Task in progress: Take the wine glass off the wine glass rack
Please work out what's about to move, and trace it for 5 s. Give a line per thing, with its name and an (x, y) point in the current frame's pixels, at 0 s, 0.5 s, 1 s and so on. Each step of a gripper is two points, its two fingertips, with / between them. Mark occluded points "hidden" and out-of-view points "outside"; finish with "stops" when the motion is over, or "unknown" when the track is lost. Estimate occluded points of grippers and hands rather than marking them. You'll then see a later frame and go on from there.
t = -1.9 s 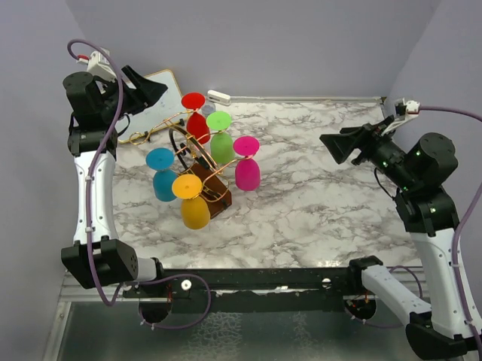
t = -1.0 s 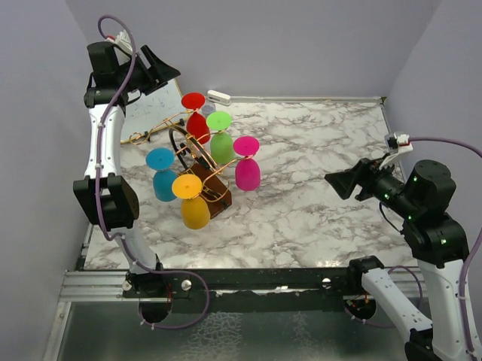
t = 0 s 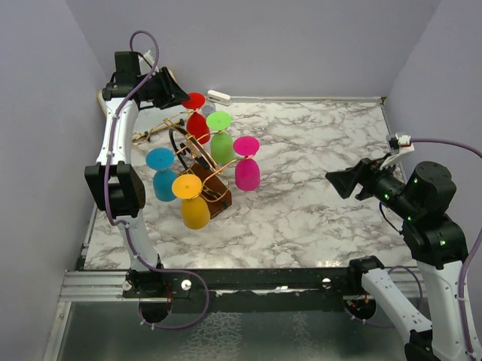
red wine glass: (197, 120) (197, 120) (194, 118) (191, 118) (187, 118) (178, 112) (178, 81) (246, 82) (288, 97) (304, 116) (317, 114)
robot's left gripper: (182, 101)/(188, 97) (184, 101)/(187, 99) (187, 98)/(188, 97) (190, 100)/(190, 99) (183, 100)/(184, 99) (174, 94)/(174, 94) (170, 67)/(170, 67) (241, 61)/(241, 61) (283, 93)/(283, 93) (296, 112)/(296, 112) (296, 111)/(300, 116)
robot's right gripper: (328, 172)/(345, 168) (328, 172)/(346, 168) (332, 171)/(350, 168) (335, 170)/(353, 168) (336, 170)/(354, 168) (335, 170)/(354, 168) (330, 168)/(347, 165) (311, 151)/(321, 142) (309, 136)/(317, 126) (308, 134)/(314, 124) (310, 133)/(310, 132)

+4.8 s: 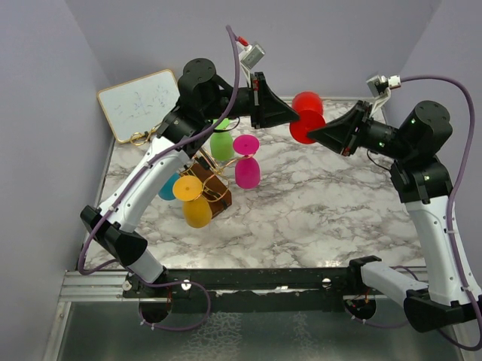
red wine glass: (307, 115) (332, 113) (337, 108) (341, 103) (345, 104) (347, 119) (326, 131) (295, 138) (269, 144) (275, 145) (285, 128)
robot's left gripper: (299, 114)/(299, 114) (278, 117)/(292, 127) (277, 137)/(285, 138) (295, 155)/(304, 148) (307, 146)/(314, 139) (320, 141)/(320, 141) (295, 126)/(296, 126) (242, 122)/(242, 122) (228, 142)/(229, 142) (238, 142)/(239, 142) (223, 141)/(251, 145)
robot's right gripper: (309, 132)/(309, 131) (319, 143)/(320, 142) (321, 145)/(322, 143) (325, 136)/(326, 135) (328, 140)/(329, 139) (325, 142)/(327, 140) (326, 155)/(339, 140) (338, 133)/(343, 129) (303, 149)/(312, 140) (299, 149)/(306, 140) (303, 135)/(304, 134)

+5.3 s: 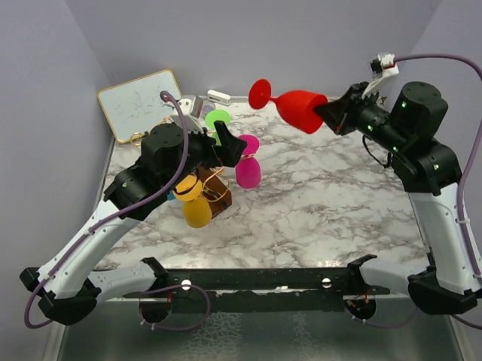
red wine glass: (293, 108) (316, 105) (339, 136) (341, 150) stops
robot's left gripper: (216, 140)/(245, 142) (232, 131)/(234, 131) (242, 140)/(243, 140) (228, 139)/(243, 141) (214, 136)/(245, 138) (179, 95)/(196, 87) (185, 105)/(196, 99) (198, 116)/(208, 111) (203, 117)/(212, 112) (207, 119)/(213, 116) (209, 115)/(212, 114)
robot's right gripper: (315, 106)/(317, 106) (318, 123)/(320, 123) (354, 143)/(356, 144) (350, 154)/(356, 157) (350, 130)/(373, 144) (336, 121)/(343, 123) (322, 137)/(331, 137) (322, 141)/(331, 141) stops

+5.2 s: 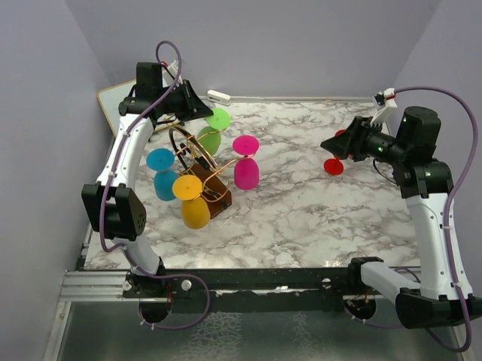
green wine glass: (212, 133) (215, 128) (218, 127) (219, 131) (219, 135) (209, 125) (222, 112) (263, 109) (291, 119) (301, 126) (320, 120)
robot's left gripper: (211, 112)/(211, 112) (215, 106)/(216, 106) (218, 107)/(218, 106) (218, 109)/(218, 108) (218, 116)/(218, 115) (204, 111)/(205, 111) (210, 88)/(210, 88) (271, 93)/(271, 92) (293, 115)/(293, 116) (304, 126)/(304, 126) (284, 122)/(301, 129)
robot's right gripper: (323, 143)/(332, 142) (324, 142)/(333, 141) (325, 141)/(334, 141) (324, 141)/(334, 141) (325, 141)/(334, 141) (325, 142)/(334, 142) (324, 142)/(334, 142) (313, 145)/(319, 142) (313, 148)/(315, 143) (310, 148)/(311, 147) (306, 147)/(306, 147)

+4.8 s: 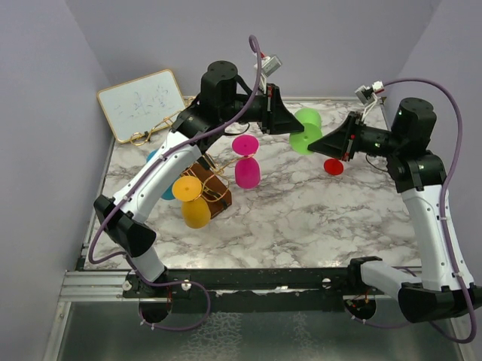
green wine glass: (307, 129) (335, 109) (331, 104) (323, 106) (331, 114) (316, 122) (285, 127) (259, 133) (267, 141) (279, 132) (315, 101)
robot's left gripper: (302, 125)/(303, 126) (266, 136)/(284, 141) (272, 151)/(285, 140) (290, 146)/(298, 136) (307, 142)/(307, 141) (279, 120)/(280, 120) (222, 124)/(223, 124) (220, 136)/(221, 136) (231, 139)/(232, 139) (213, 135)/(242, 140) (217, 132)/(236, 135)
robot's right gripper: (309, 146)/(309, 146) (314, 149)/(315, 147) (317, 145)/(318, 143) (312, 143)/(313, 141) (310, 143)/(312, 140) (310, 154)/(318, 143) (301, 122)/(304, 121) (299, 134)/(306, 126) (290, 137)/(296, 130) (297, 129)/(299, 128) (312, 87)/(314, 87)

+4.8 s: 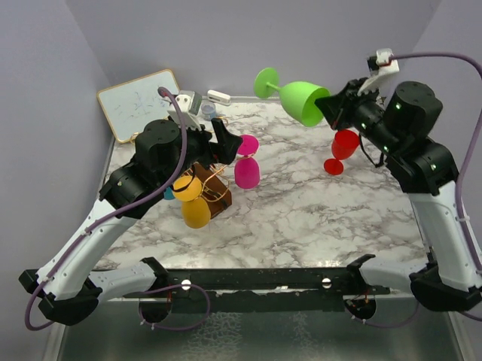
green wine glass: (297, 99) (344, 102) (366, 121) (369, 142) (370, 149) stops
robot's left gripper: (212, 134)/(240, 138) (217, 131)/(235, 134) (221, 131)/(239, 135) (224, 137)/(241, 141) (222, 137)/(243, 142) (220, 138)/(248, 143) (223, 129)/(231, 126) (230, 136)/(240, 132) (230, 143)/(241, 139) (231, 145)/(242, 141) (234, 146)/(244, 142)
robot's right gripper: (316, 99)/(317, 99) (338, 108)/(340, 108) (377, 127)/(378, 128) (381, 152)/(382, 154) (375, 148)/(387, 158) (371, 110)/(386, 121) (339, 134)/(351, 133) (335, 139)/(346, 138) stops

